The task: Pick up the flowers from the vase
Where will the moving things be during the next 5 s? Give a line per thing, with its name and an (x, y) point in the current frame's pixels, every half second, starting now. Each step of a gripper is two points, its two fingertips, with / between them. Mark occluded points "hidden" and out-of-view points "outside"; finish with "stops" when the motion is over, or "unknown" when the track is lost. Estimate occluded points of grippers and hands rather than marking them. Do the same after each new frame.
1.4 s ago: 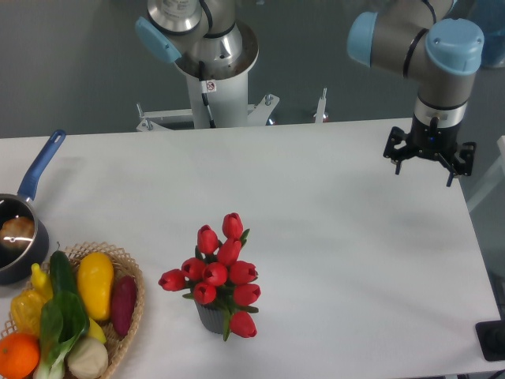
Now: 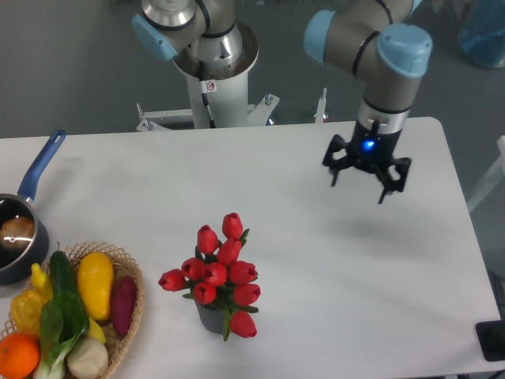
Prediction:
red tulip bouquet: (219, 276) (219, 276) (219, 276) (219, 276) (219, 276) (217, 277) (213, 278) (209, 279) (234, 248) (285, 213) (331, 190)
gripper: (381, 198)/(338, 183) (311, 234)/(269, 210) (267, 252)/(226, 222) (251, 269)/(210, 238) (249, 277)/(208, 245) (243, 286)/(211, 260) (221, 274)/(221, 273) (221, 269)/(221, 269) (229, 250)/(229, 250) (272, 215)/(272, 215) (321, 187)/(321, 187)

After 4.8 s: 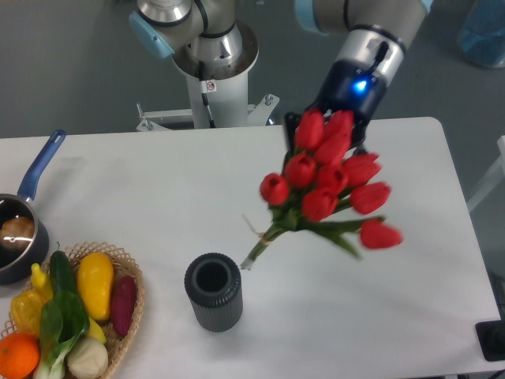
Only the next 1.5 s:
red tulip bouquet: (325, 189) (344, 192) (363, 194) (382, 196)
gripper: (301, 198)/(301, 198) (357, 190)/(357, 190) (375, 190)/(375, 190) (388, 180)/(388, 180)

